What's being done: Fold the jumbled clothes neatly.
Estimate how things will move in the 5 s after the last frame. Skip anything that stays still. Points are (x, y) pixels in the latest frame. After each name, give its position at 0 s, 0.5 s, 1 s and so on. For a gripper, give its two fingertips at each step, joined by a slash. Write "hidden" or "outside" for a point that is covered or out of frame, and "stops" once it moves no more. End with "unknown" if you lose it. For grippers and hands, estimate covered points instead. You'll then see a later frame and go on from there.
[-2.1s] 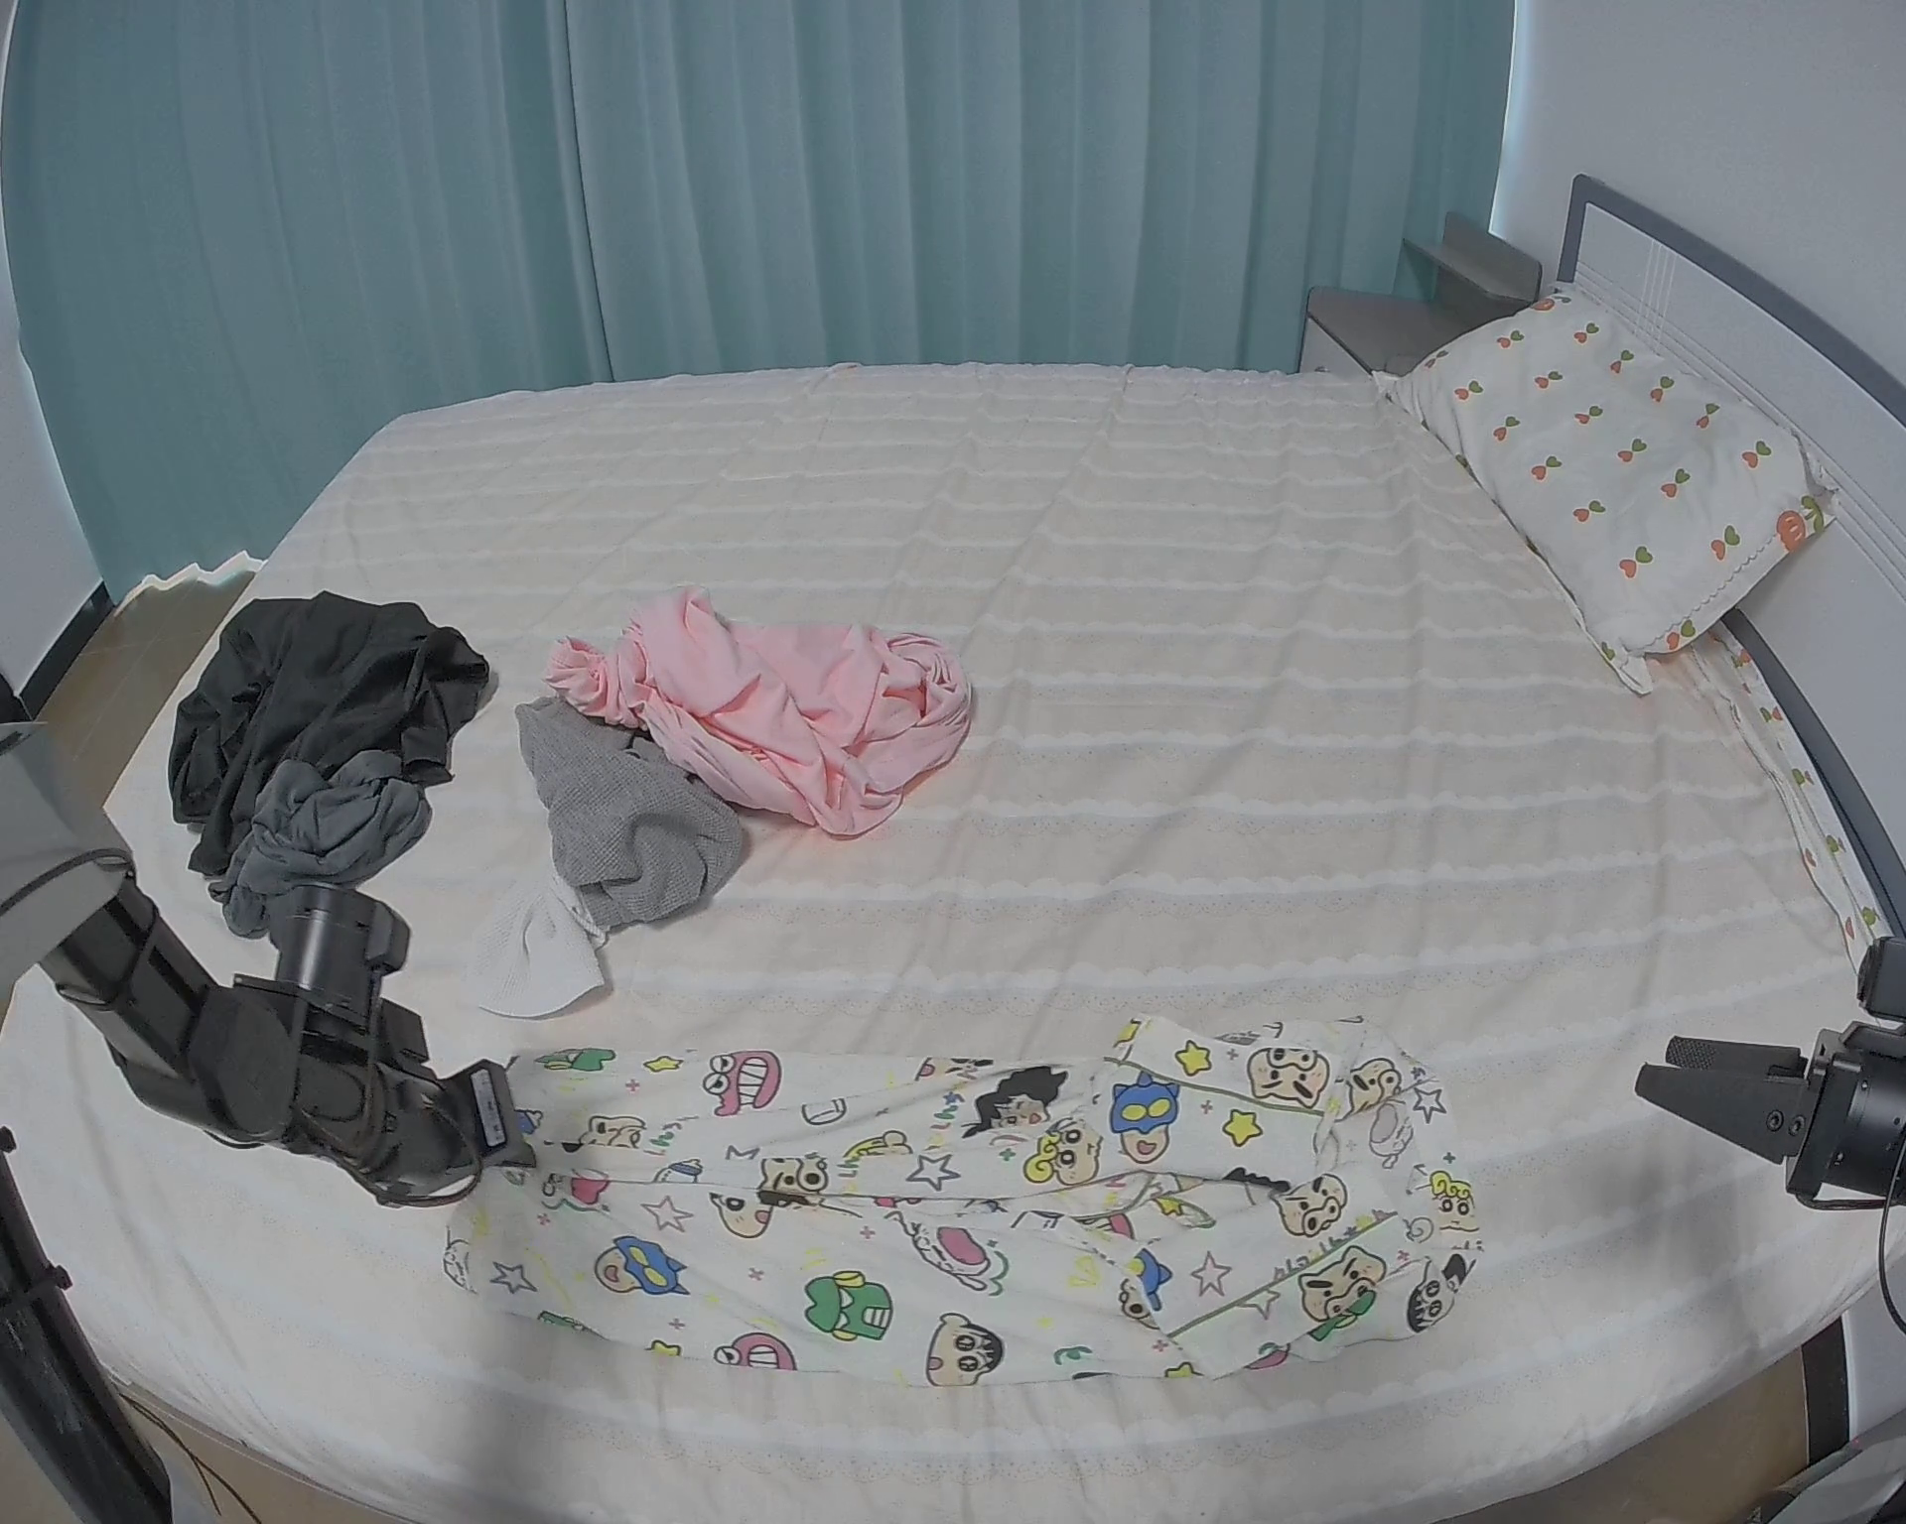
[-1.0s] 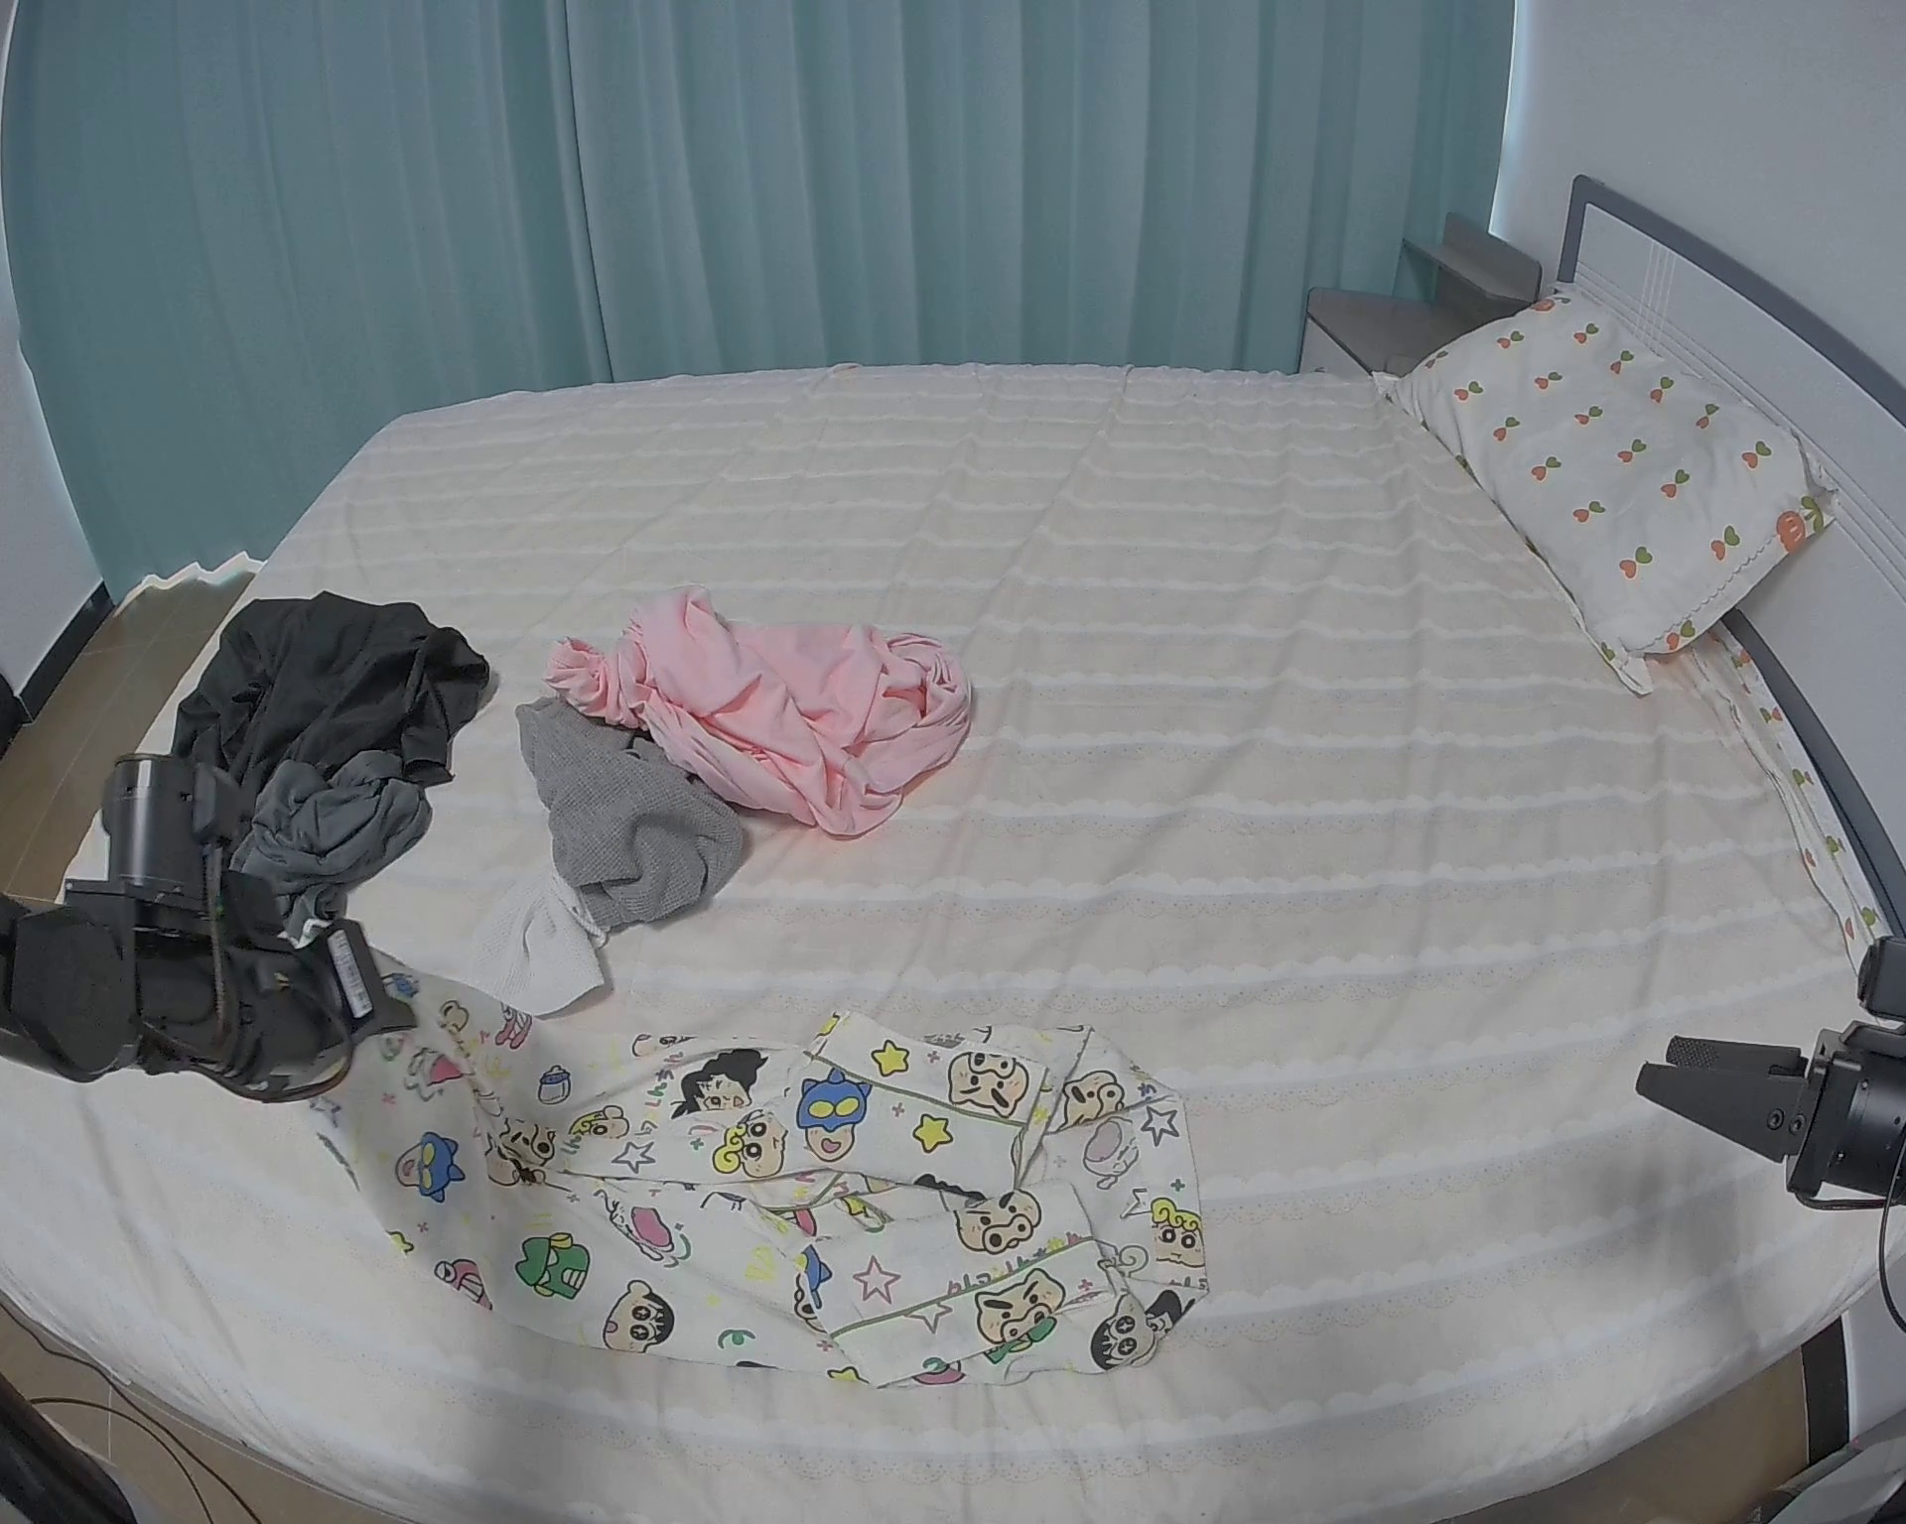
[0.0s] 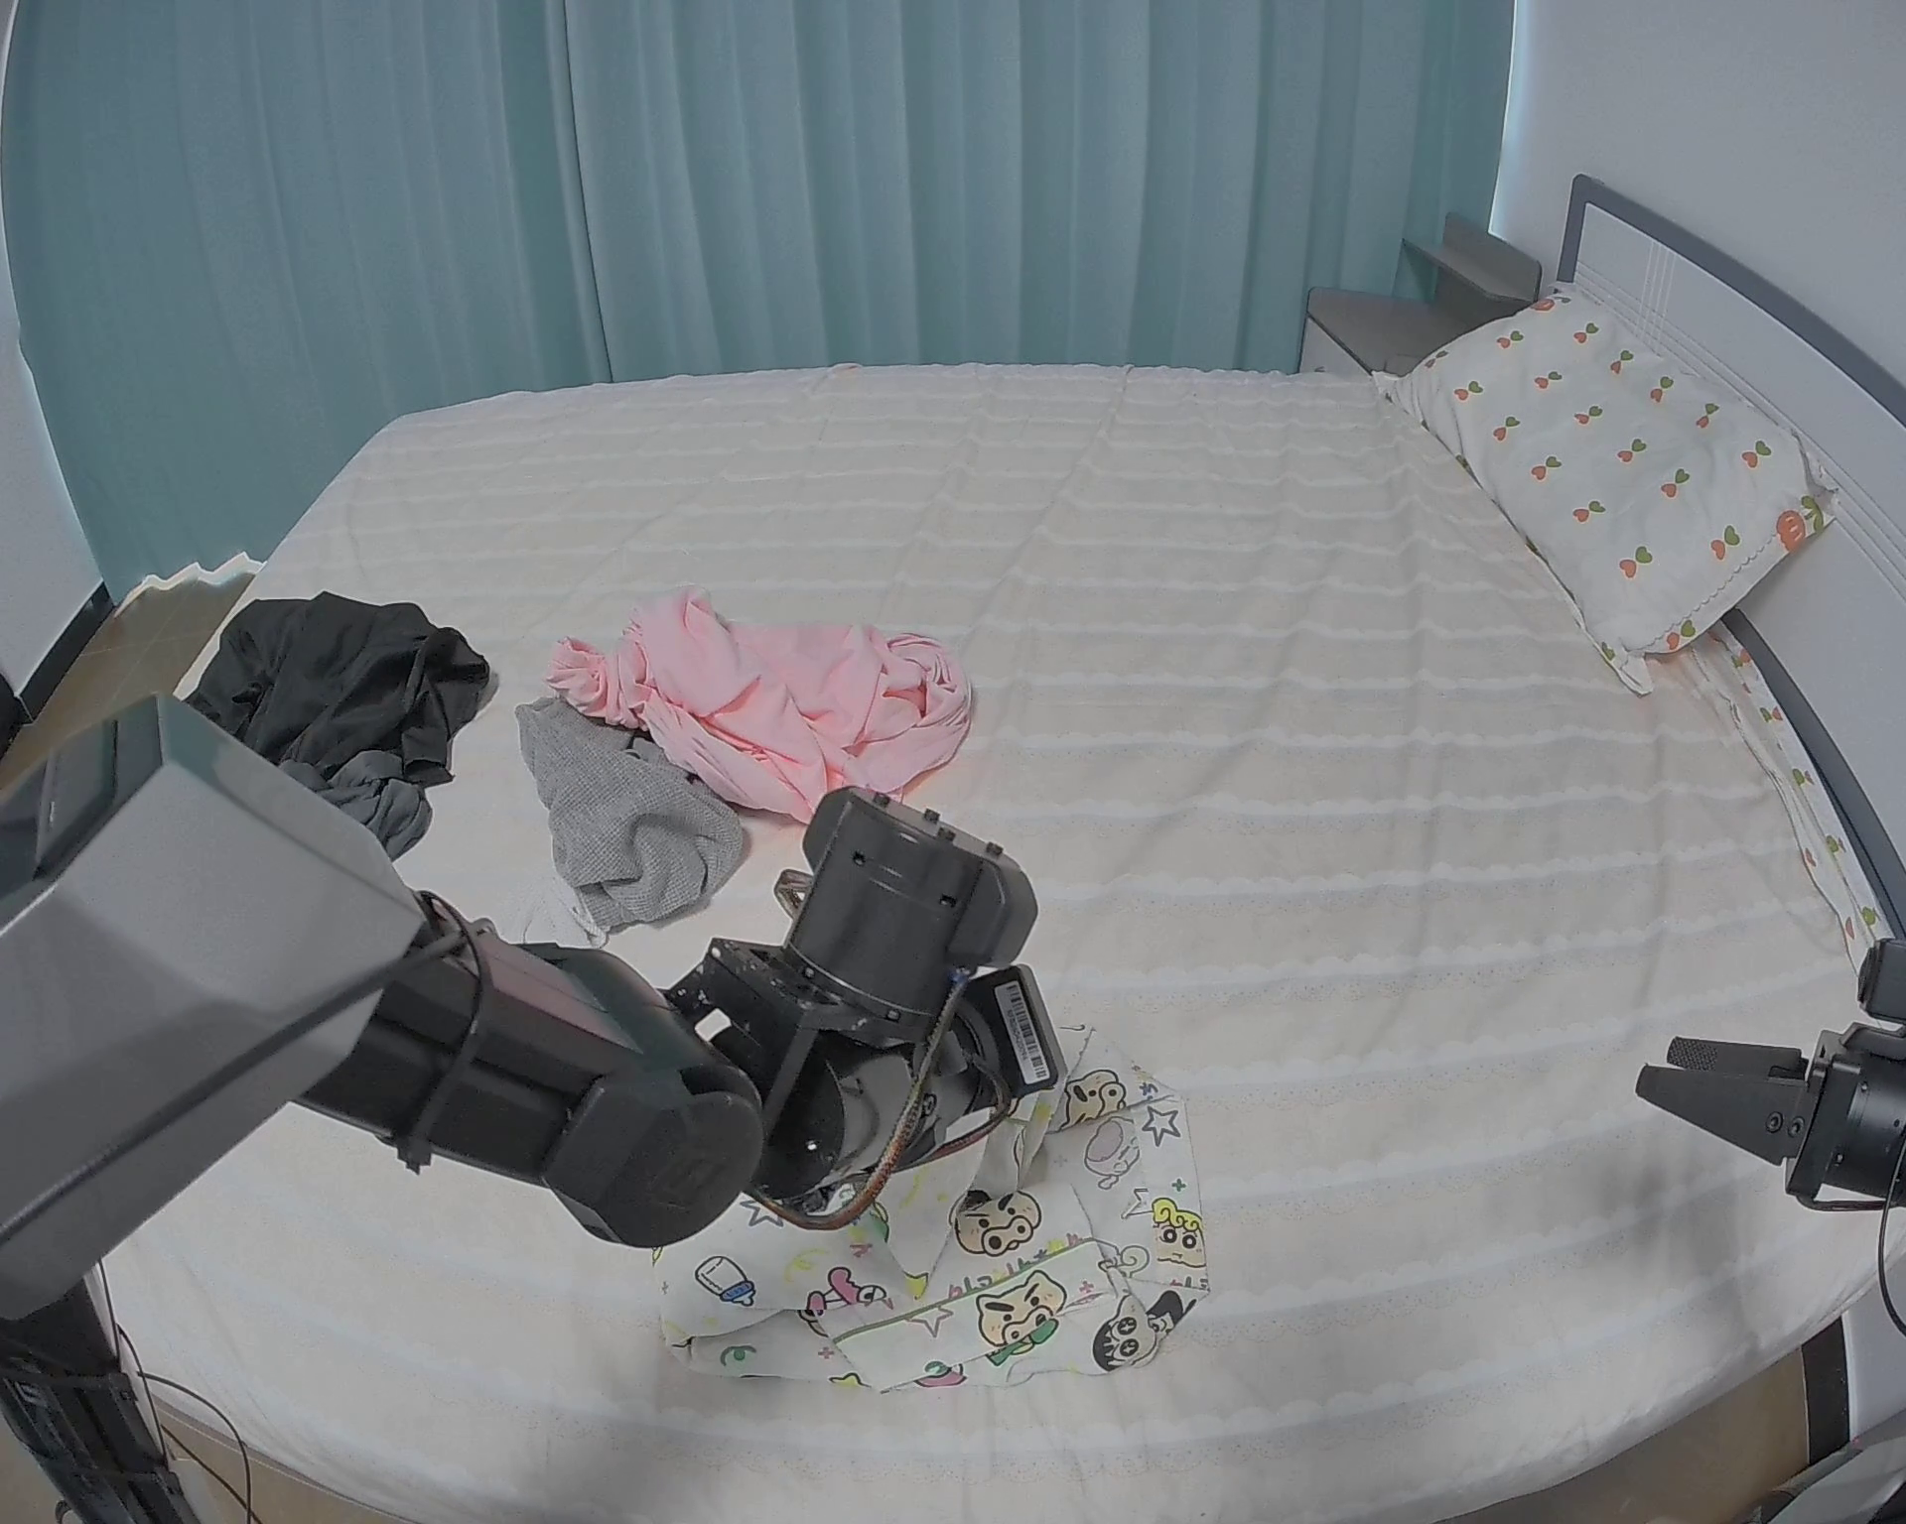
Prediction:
white cartoon-print shirt: (923, 1197) (929, 1191) (931, 1164) (948, 1142) (1025, 1139) (1078, 1140) (1093, 1146) stops
robot's left gripper: (957, 1054)/(1030, 1030) (886, 1055)/(1065, 997) (629, 1106)/(788, 1030) (543, 1071)/(666, 977) (505, 1072)/(619, 974) (499, 1074)/(613, 976) (500, 1079)/(614, 982) (502, 1088)/(616, 993) stops
robot's right gripper: (1644, 1076)/(1673, 1051) (1643, 1078)/(1672, 1054) (1630, 1104)/(1660, 1071) (1614, 1138)/(1643, 1097) (1507, 1168)/(1568, 1126) (1204, 1049)/(1350, 1052) (1087, 1070)/(1247, 1047) (1105, 1096)/(1253, 1050) (1223, 1148)/(1372, 1094) (1337, 1125)/(1486, 1095) (1265, 1138)/(1376, 1164)

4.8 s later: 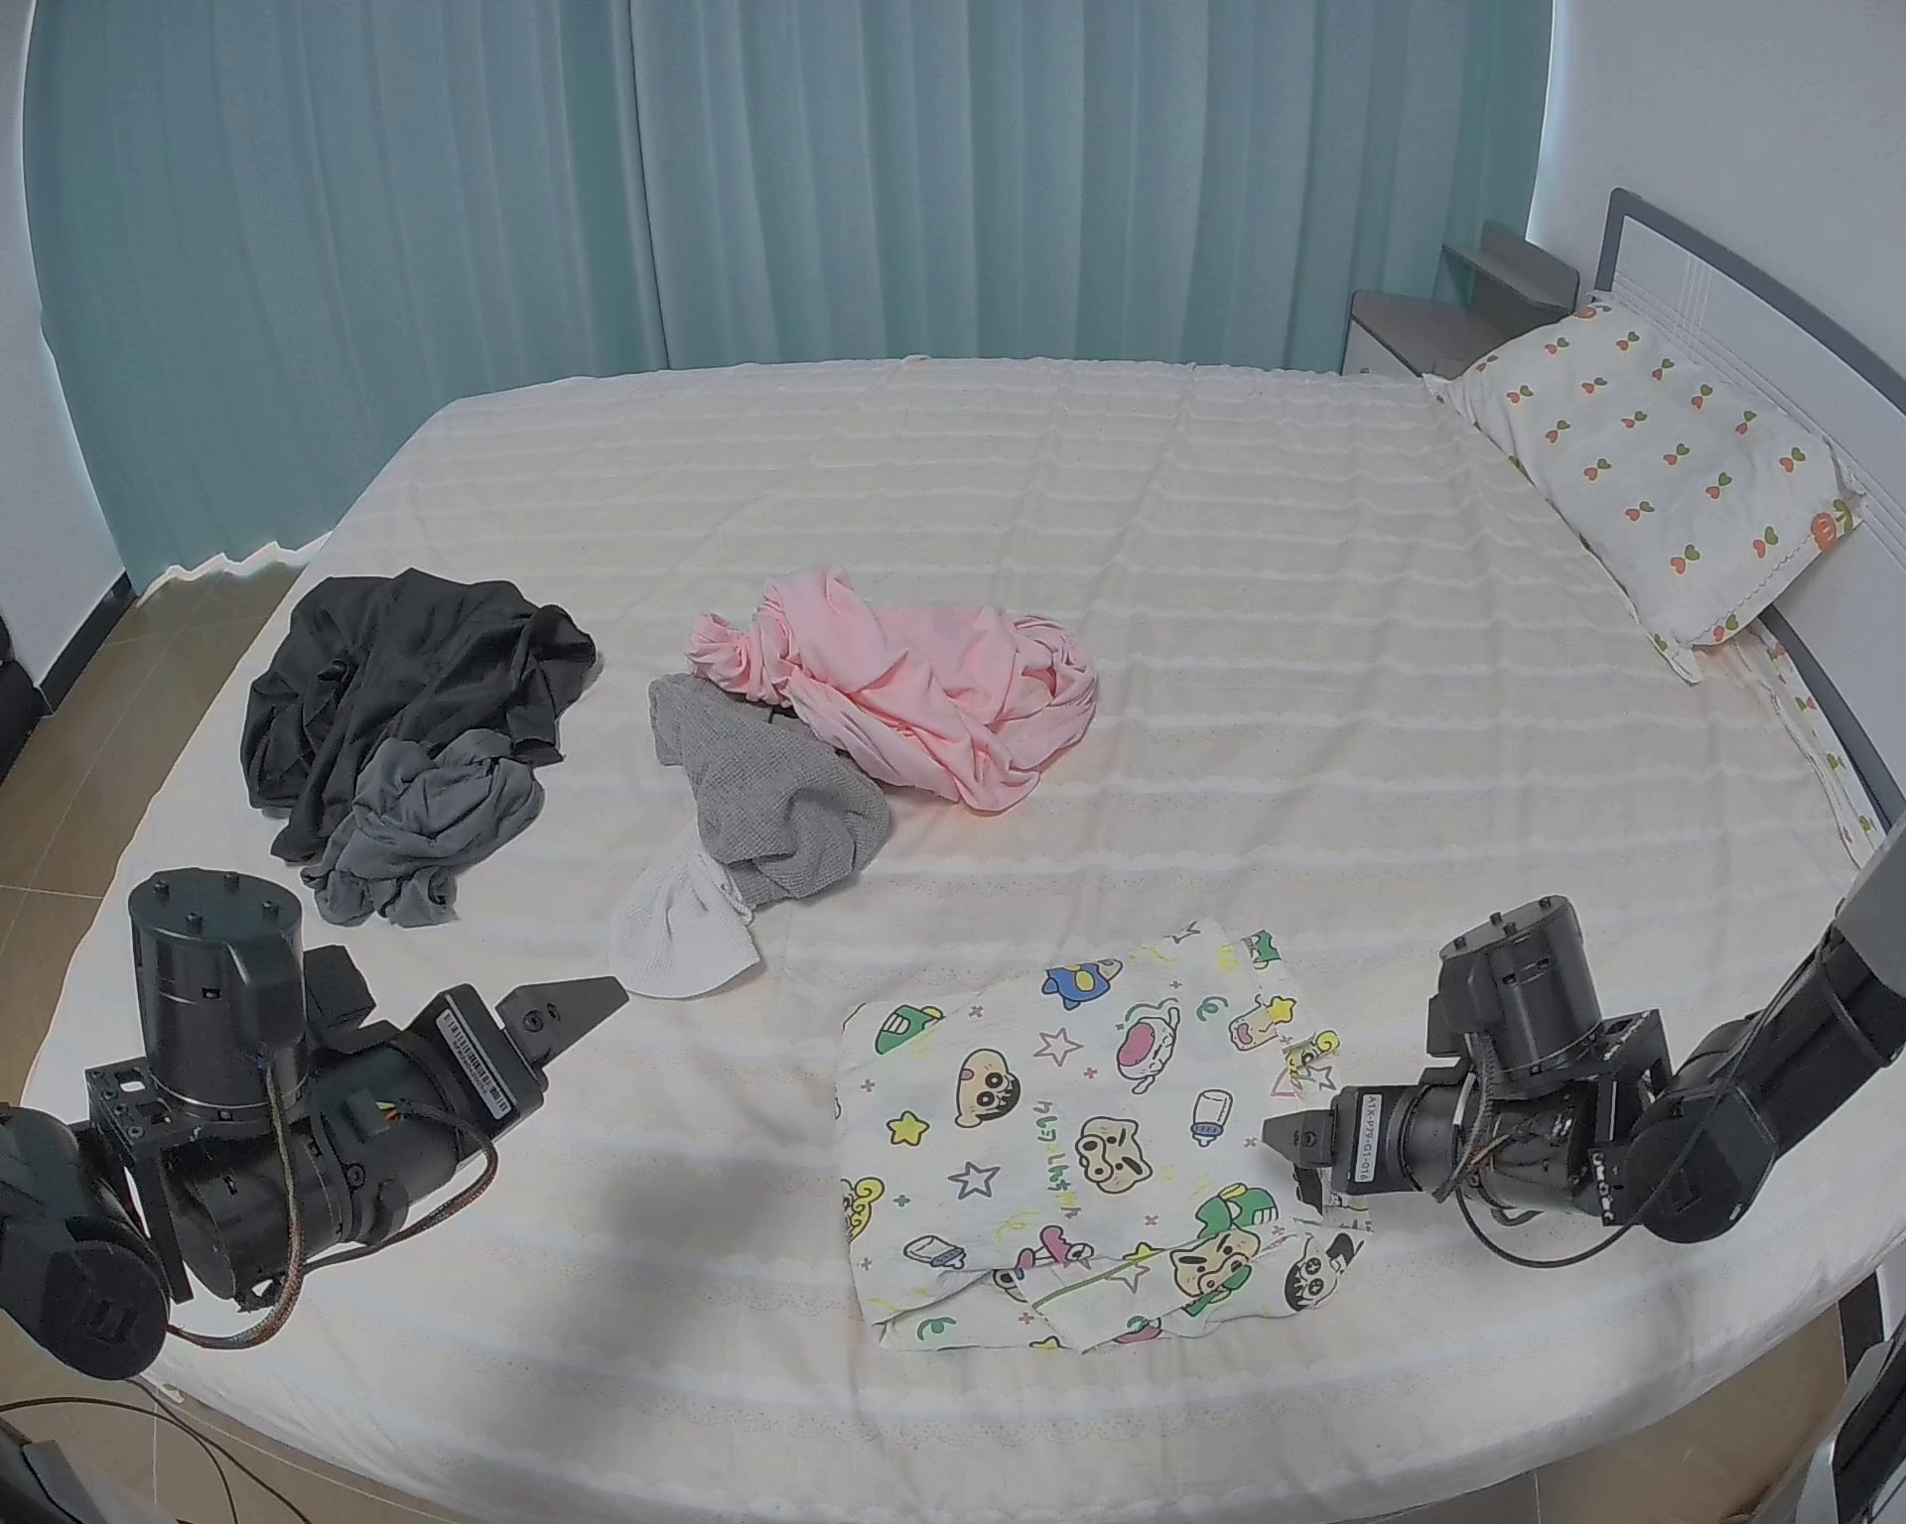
robot's left gripper: (501, 1091)/(615, 997) (510, 1103)/(626, 1011) (515, 1113)/(631, 1023) (516, 1118)/(631, 1029) (516, 1118)/(631, 1029) (515, 1117)/(631, 1028) (515, 1116)/(630, 1027) (514, 1116)/(630, 1027) (526, 1128)/(642, 1041) stops
robot's right gripper: (1262, 1130)/(1399, 1131) (1305, 1118)/(1404, 1145) (1271, 1142)/(1368, 1158) (1241, 1171)/(1339, 1176) (1292, 1194)/(1297, 1194) (1320, 1242)/(1325, 1241) (1320, 1262)/(1337, 1261) (1282, 1050)/(1376, 1062) (1235, 973)/(1323, 994) (1196, 985)/(1284, 1005) (1189, 994)/(1265, 1012)

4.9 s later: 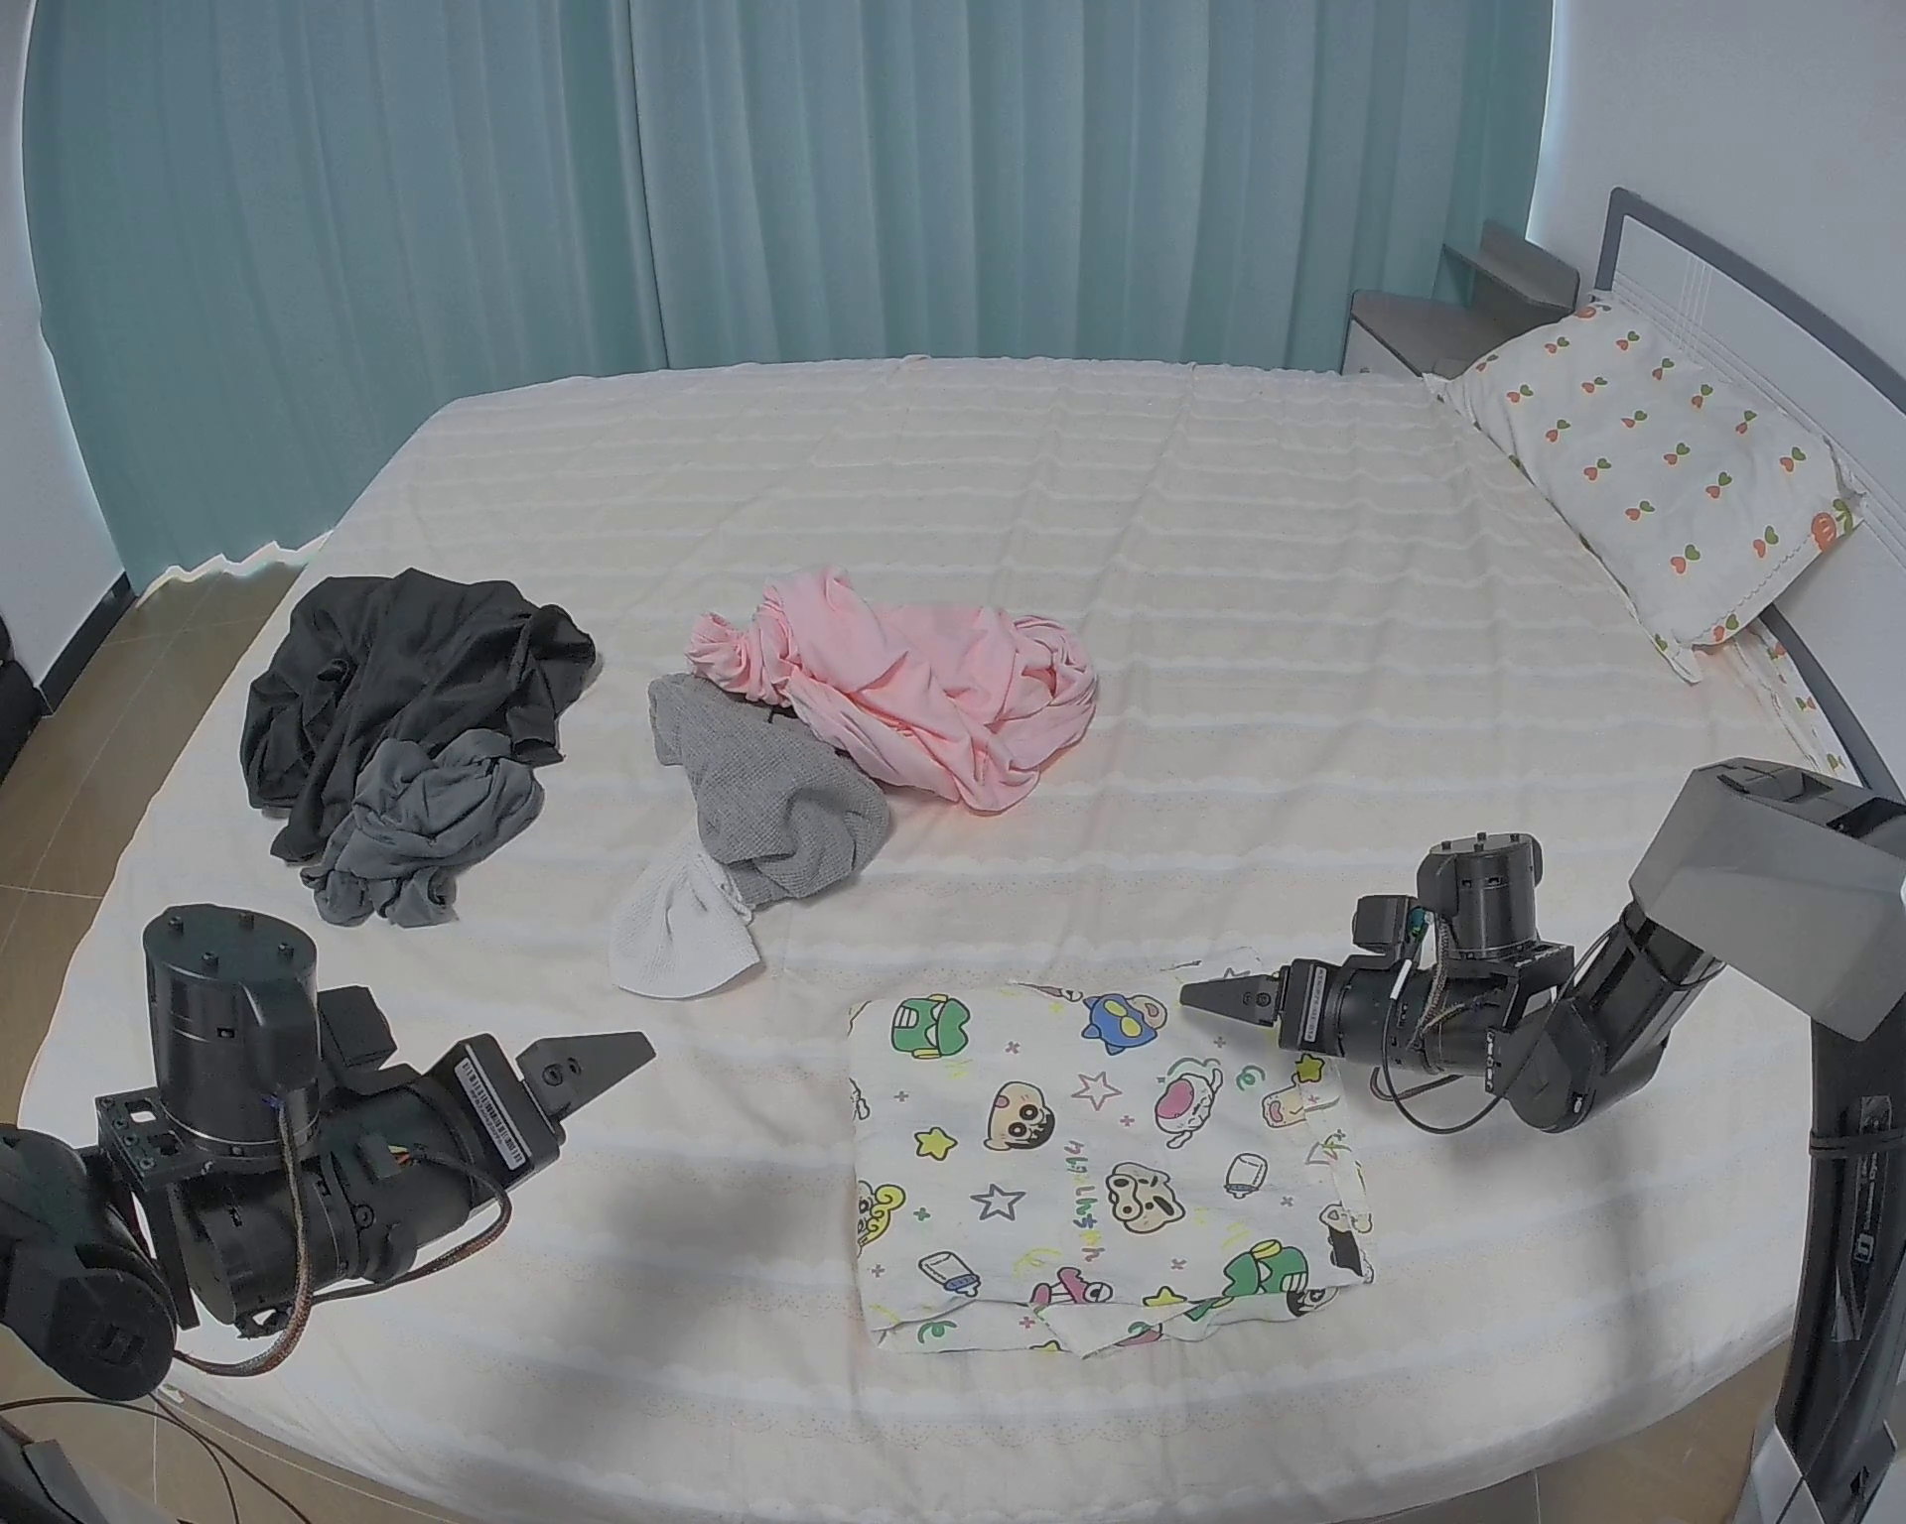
white cartoon-print shirt: (1108, 1158) (1108, 1158) (1109, 1155) (1111, 1153) (1111, 1152) (1111, 1152) (1111, 1152) (1108, 1152) (1105, 1158) (1120, 1155) (1147, 1153)
robot's left gripper: (526, 1137)/(642, 1052) (527, 1136)/(643, 1050) (531, 1139)/(649, 1055) (532, 1140)/(650, 1056) (594, 1156)/(723, 1082) (765, 1179)/(903, 1133) (846, 1171)/(971, 1130) (886, 1166)/(1009, 1120) (948, 1156)/(961, 1150) (969, 1133)/(983, 1127) (1019, 1128)/(1035, 1122)
robot's right gripper: (1186, 994)/(1272, 1013) (1239, 999)/(1243, 1001) (1268, 983)/(1272, 985) (1277, 982)/(1281, 984) (1267, 1002)/(1349, 1033) (1299, 1089)/(1383, 1112) (1243, 1129)/(1319, 1156) (1189, 1134)/(1266, 1162) (1224, 1163)/(1230, 1165) (1234, 1140)/(1239, 1142) (1255, 1132)/(1260, 1133)

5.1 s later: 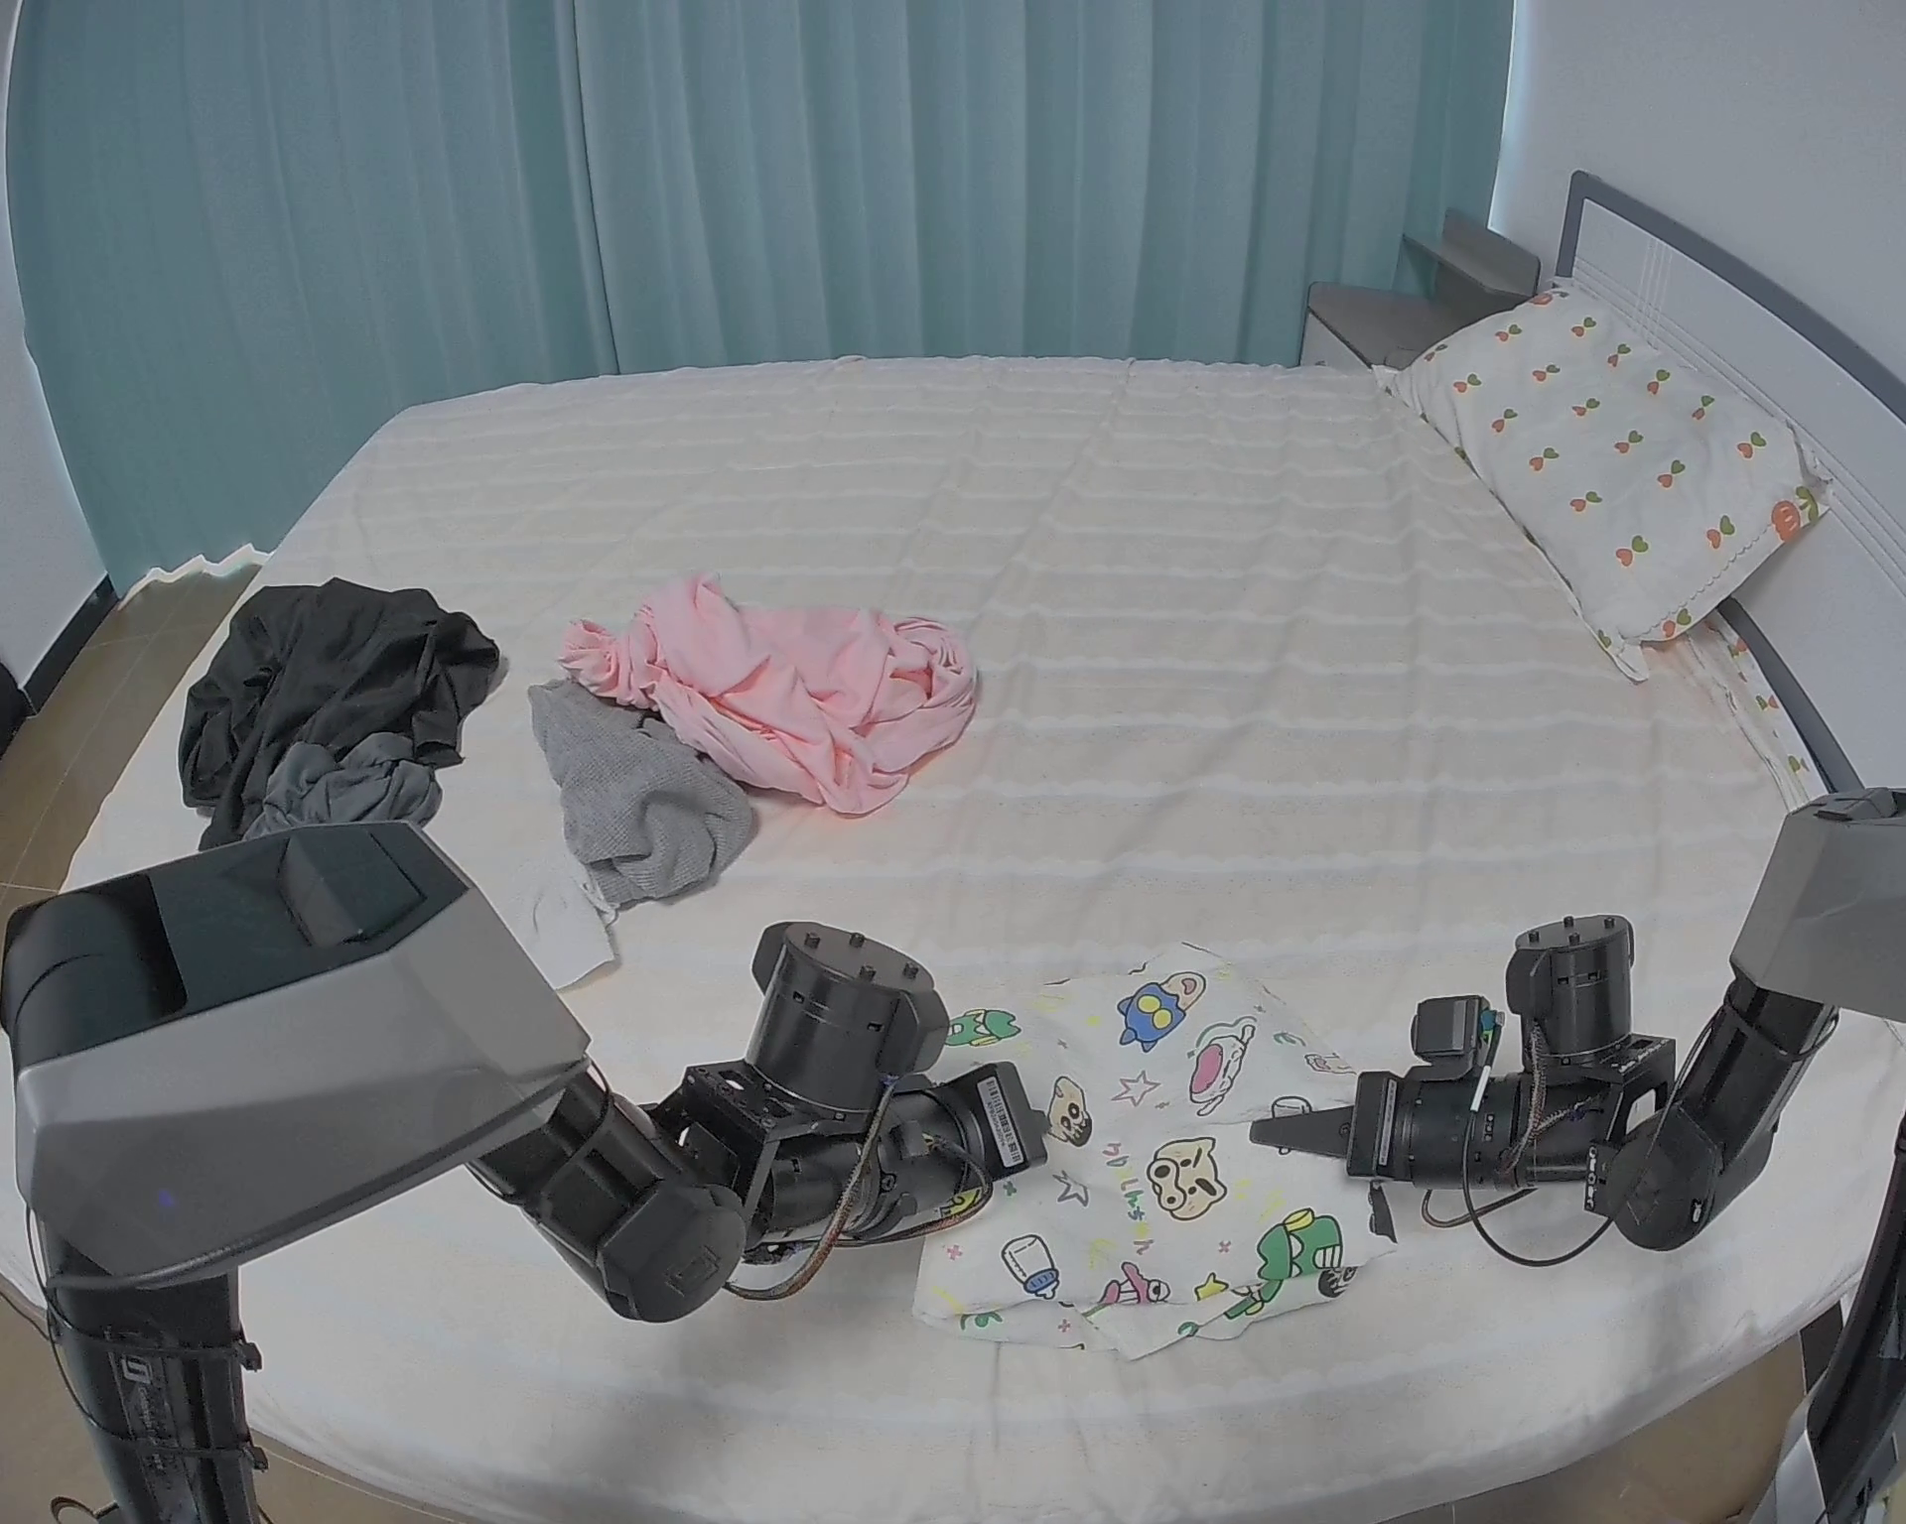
robot's left gripper: (1025, 1128)/(1040, 1121) (1028, 1127)/(1044, 1121) (1012, 1151)/(1027, 1146) (958, 1197)/(1029, 1173) (854, 1295)/(1004, 1261) (817, 1319)/(975, 1292) (790, 1203)/(948, 1149) (706, 1183)/(844, 1113) (753, 1200)/(877, 1123) (829, 1146)/(943, 1065) (871, 1115)/(969, 1045)
robot's right gripper: (1257, 1129)/(1262, 1131) (1261, 1126)/(1267, 1128) (1257, 1145)/(1263, 1147) (1235, 1154)/(1289, 1167) (1258, 1210)/(1347, 1225) (1324, 1201)/(1423, 1197) (1383, 1000)/(1477, 1023) (1169, 904)/(1248, 973) (1138, 957)/(1210, 1027) (1260, 882)/(1313, 970) (1287, 874)/(1338, 961)

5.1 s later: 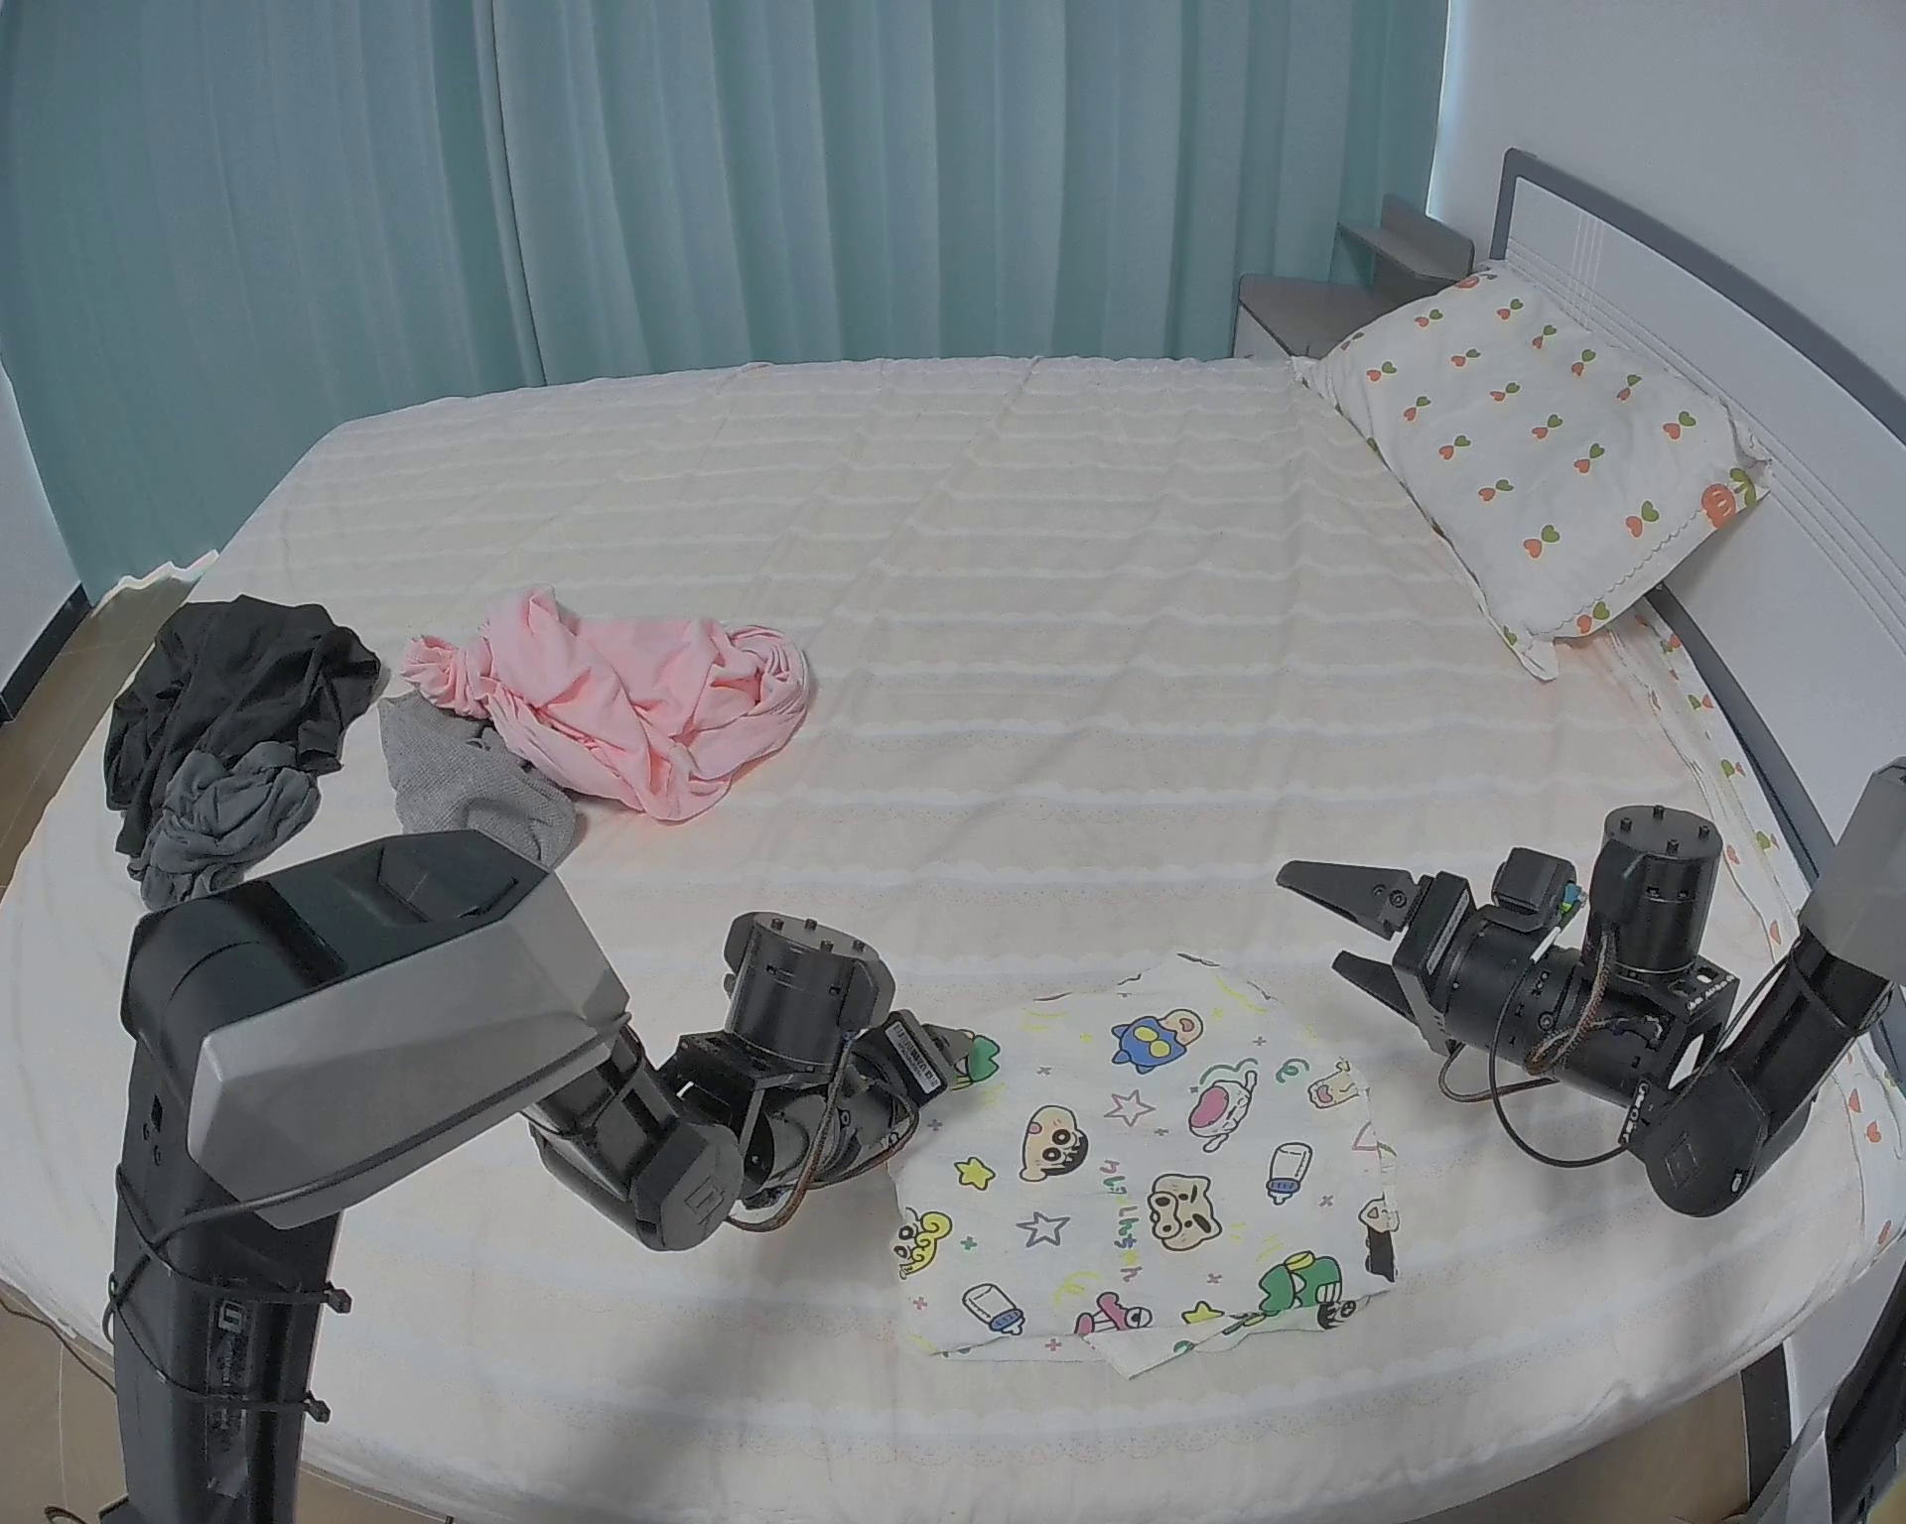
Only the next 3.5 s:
robot's left gripper: (886, 1096)/(948, 1050) (913, 1025)/(919, 1022) (893, 1013)/(905, 1006) (719, 960)/(828, 881) (461, 837)/(576, 732) (88, 927)/(176, 857) outside/(75, 1211) (95, 1268)/(233, 1348)
robot's right gripper: (1287, 877)/(1339, 963) (1277, 895)/(1334, 974) (1280, 895)/(1336, 974) (1409, 830)/(1450, 912) (1674, 915)/(1689, 970) (1811, 1166)/(1845, 1091) (1771, 1308)/(1875, 1202) (1782, 1292)/(1885, 1220)

